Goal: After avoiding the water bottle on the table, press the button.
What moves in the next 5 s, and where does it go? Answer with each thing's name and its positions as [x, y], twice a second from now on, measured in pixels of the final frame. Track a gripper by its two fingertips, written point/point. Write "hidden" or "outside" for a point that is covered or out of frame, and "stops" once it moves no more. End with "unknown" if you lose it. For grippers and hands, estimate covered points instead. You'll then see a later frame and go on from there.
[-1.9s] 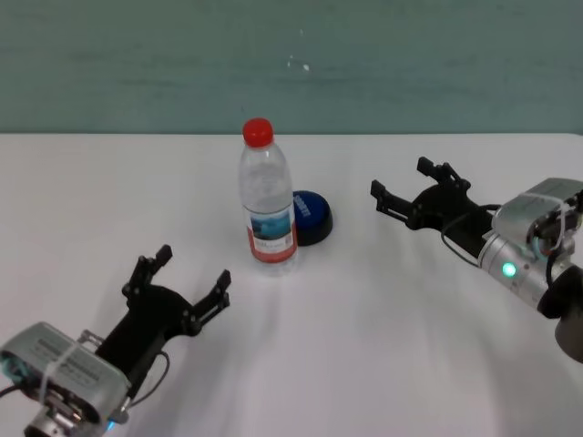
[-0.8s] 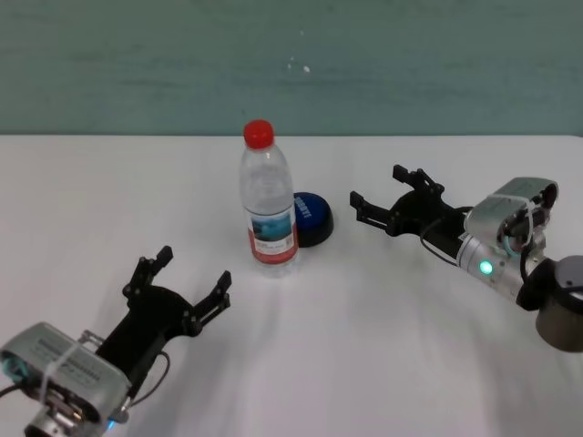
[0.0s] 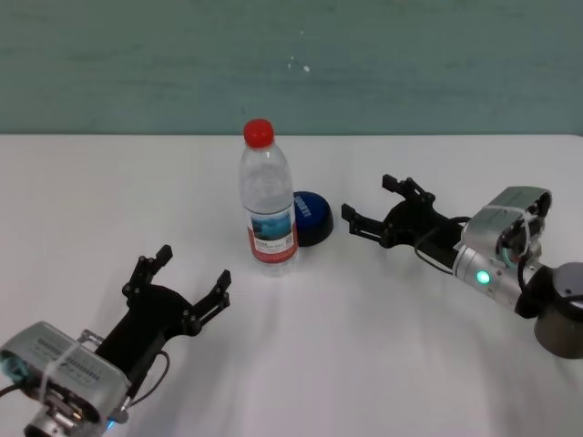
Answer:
robot's right gripper: [342, 202]/[381, 175] [342, 201]/[382, 173] [338, 188]/[377, 161] [330, 179]/[367, 152] [326, 180]/[362, 154] [323, 180]/[358, 153] [317, 181]/[352, 155] [312, 188]/[346, 162] [310, 196]/[344, 171] [310, 199]/[343, 174] [312, 180]/[347, 154]

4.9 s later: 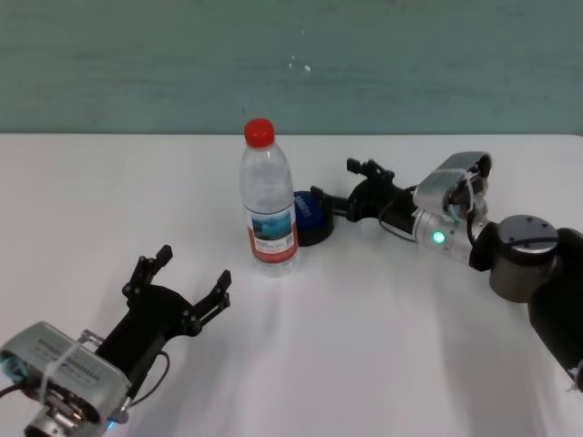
robot's right gripper: [310, 185]/[345, 159] [323, 160]/[361, 134] [348, 143]/[388, 120] [373, 135]/[416, 115] [395, 140]/[440, 122] [386, 166]/[432, 148] [358, 198]/[403, 178] [346, 216]/[391, 194] [343, 224]/[389, 201] [337, 230]/[382, 206] [333, 232]/[378, 206]

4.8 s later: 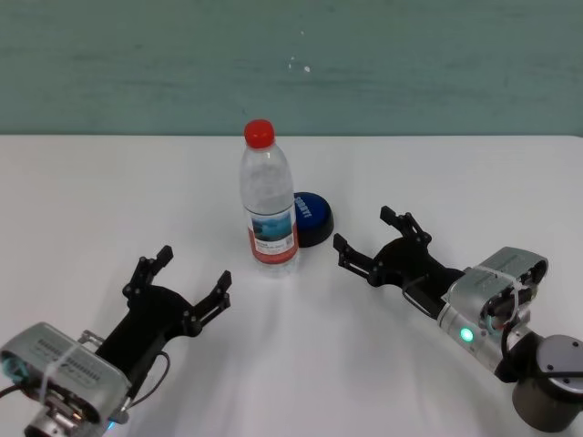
robot's right gripper: [334, 232]/[378, 207] [334, 232]/[378, 206] [337, 232]/[382, 206] [347, 241]/[392, 214] [349, 254]/[394, 227] [351, 259]/[394, 233] [356, 253]/[399, 227] [354, 251]/[399, 223] stops

